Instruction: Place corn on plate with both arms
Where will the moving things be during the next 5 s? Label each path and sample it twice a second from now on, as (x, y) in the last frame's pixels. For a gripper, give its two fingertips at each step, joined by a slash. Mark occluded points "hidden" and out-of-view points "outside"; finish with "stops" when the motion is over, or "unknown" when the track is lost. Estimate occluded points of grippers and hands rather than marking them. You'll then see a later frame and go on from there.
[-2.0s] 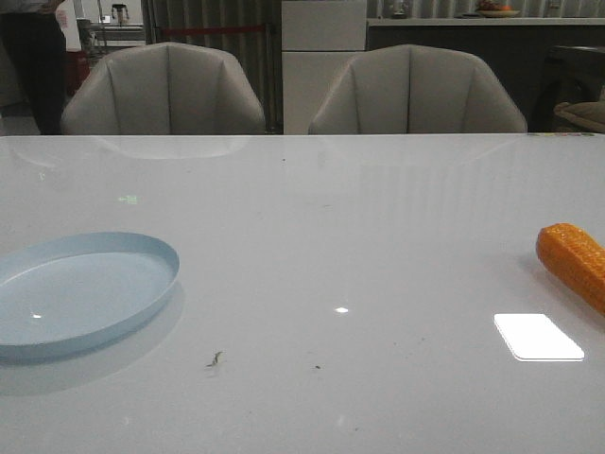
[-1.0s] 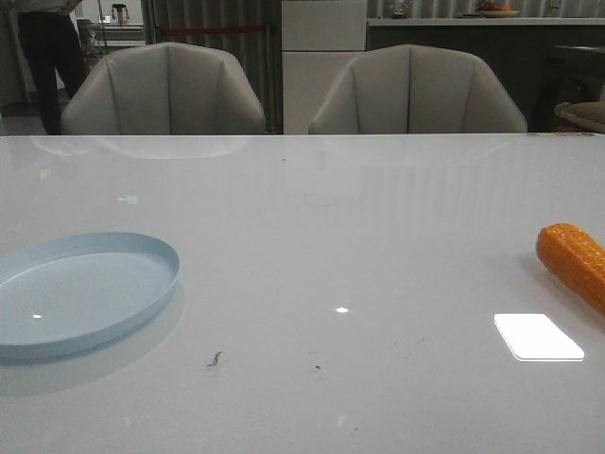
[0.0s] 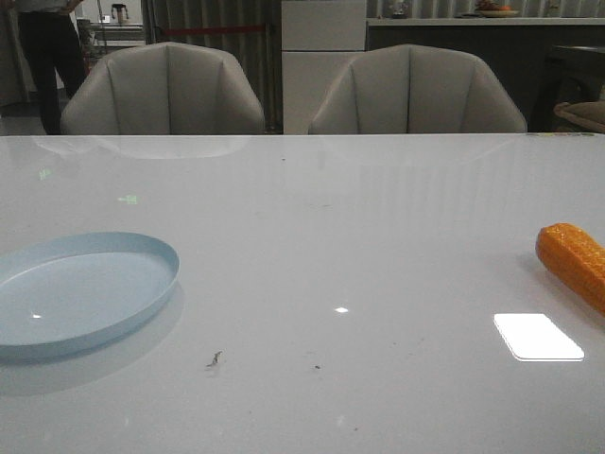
light blue plate: (70, 294) (70, 294) (70, 294) (70, 294) (70, 294) (70, 294) (70, 294) (72, 293) (120, 217) (241, 182) (307, 227)
robot's left gripper: outside outside outside outside outside outside outside outside (28, 217)/(41, 213) (153, 176)/(164, 171) (218, 230)/(229, 227)

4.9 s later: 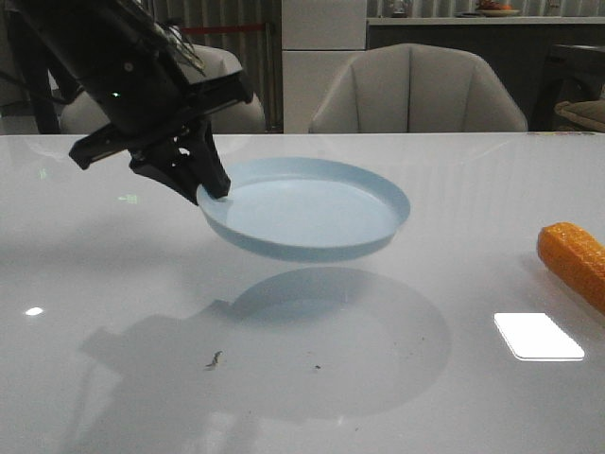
light blue plate: (303, 208) (316, 276) (320, 293) stops
orange corn cob: (586, 270) (586, 270) (586, 270) (586, 270) (586, 270) (586, 270) (586, 270) (586, 270) (586, 270) (577, 262) (545, 198)
robot's left gripper: (211, 202)/(222, 198) (227, 279)/(239, 278) (220, 258)/(254, 255) (173, 64)/(205, 70) outside outside outside outside outside stops
robot's right gripper: outside outside outside outside outside outside outside (552, 157)/outside (545, 234)/outside (541, 268)/outside (547, 249)/(600, 251)

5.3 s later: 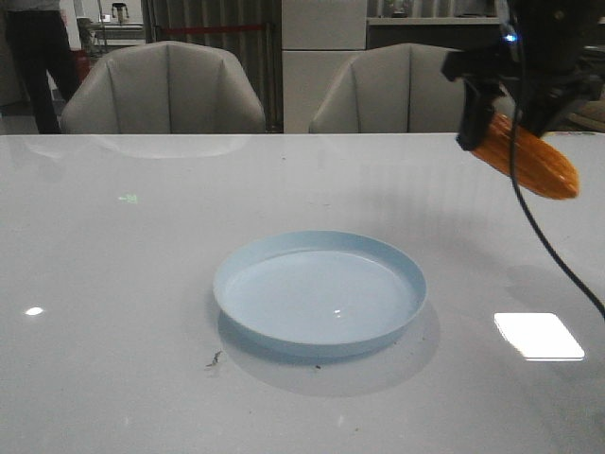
orange corn cob: (523, 155) (351, 180) (333, 268) stops
robot's right gripper: (466, 144)/(511, 144) (293, 178)/(338, 175) (276, 264)/(324, 255) (281, 154)/(330, 151) outside outside outside outside outside stops

